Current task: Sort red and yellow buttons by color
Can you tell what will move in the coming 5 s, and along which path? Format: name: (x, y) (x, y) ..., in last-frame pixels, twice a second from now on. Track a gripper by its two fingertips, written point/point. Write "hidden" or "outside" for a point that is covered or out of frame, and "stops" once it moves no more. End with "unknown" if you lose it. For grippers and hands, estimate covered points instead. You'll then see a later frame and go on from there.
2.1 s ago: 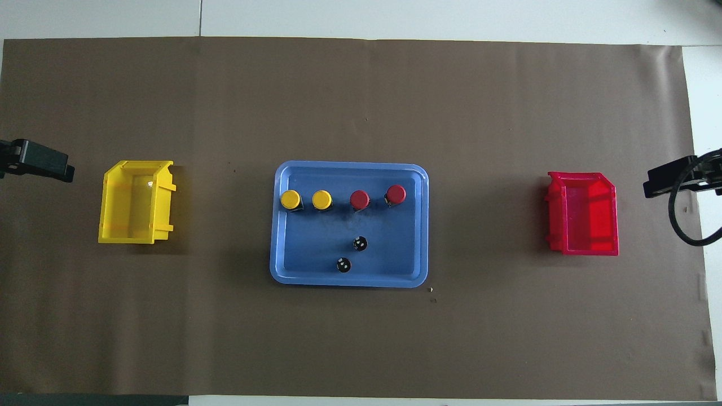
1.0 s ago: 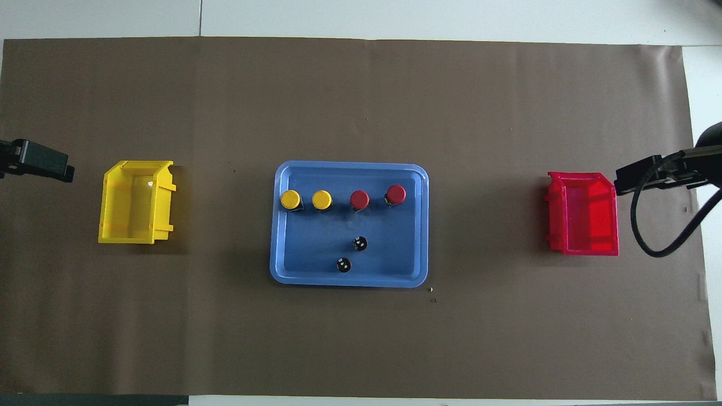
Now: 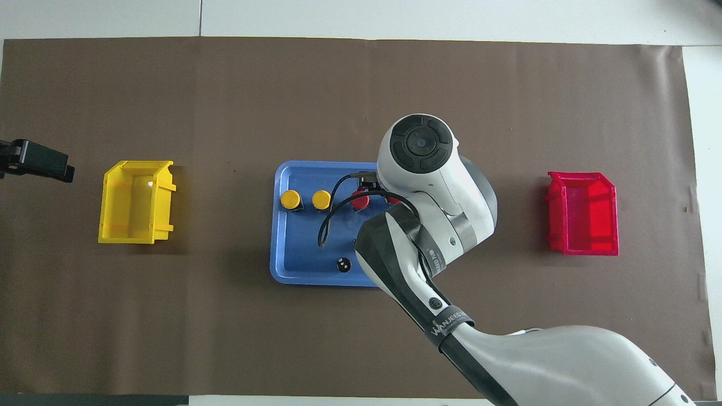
red button: (396, 194) hidden hidden (552, 195) (596, 224) (586, 223) (587, 223) hidden (587, 223) stops
yellow button: (291, 200) (291, 200) (291, 200) (291, 200) (291, 200) (291, 200) (290, 200) (237, 191) (128, 189) (128, 209) (130, 224)
robot's left gripper: (65, 174)/outside (65, 174)/outside (101, 170)/(39, 165) (285, 199)/(243, 200) (297, 195)/(266, 197) (300, 198)/(271, 199) (297, 195)/(278, 197) (249, 185)/(229, 185) (114, 181)/(94, 177) (128, 205)/(110, 201) (135, 220)/(118, 216)
robot's right gripper: (417, 186)/(375, 187) (412, 195)/(381, 195) (419, 186)/(400, 186) (605, 194)/(583, 199) (620, 218)/(601, 223) (602, 220)/(584, 225) (620, 213)/(580, 225) (578, 175)/(531, 185) (398, 193)/(351, 193) (379, 199)/(344, 199) (378, 199)/(350, 200)

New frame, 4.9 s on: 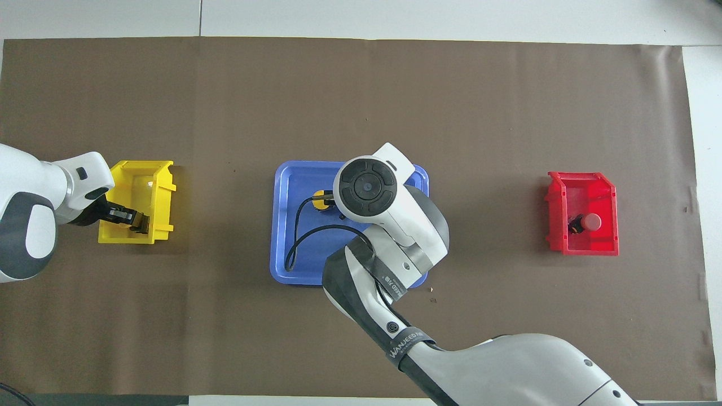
red button: hidden hidden (526, 177) (594, 186) (585, 195) stops
yellow button: (322, 200) (322, 200) (322, 200) (322, 200) (322, 200) (322, 200) hidden (300, 179) (155, 157) (134, 174) (134, 178)
robot's left gripper: (136, 219)/(118, 215) (138, 219)/(111, 213) (132, 204)/(91, 195) (191, 166)/(135, 165) (325, 175)/(281, 179) (335, 195)/(294, 198) (336, 198)/(309, 201) (307, 176)/(288, 179) (162, 154)/(141, 152) (135, 171)/(116, 170) (138, 180)/(119, 178)
robot's right gripper: (377, 199)/(349, 199) (383, 193)/(364, 193) (546, 167)/(524, 172) (621, 175)/(602, 182) (605, 186)/(587, 193) (595, 189)/(577, 197) (612, 187)/(576, 203) (699, 172)/(641, 184) outside/(687, 186) stops

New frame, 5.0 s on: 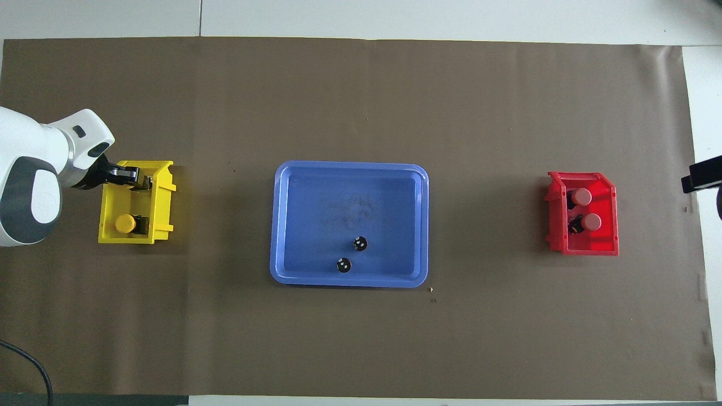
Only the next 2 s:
robot's left gripper: (138, 180)/(120, 179) (141, 180)/(123, 179) (142, 177)/(119, 176) (129, 158)/(94, 156) (107, 141)/(53, 134)

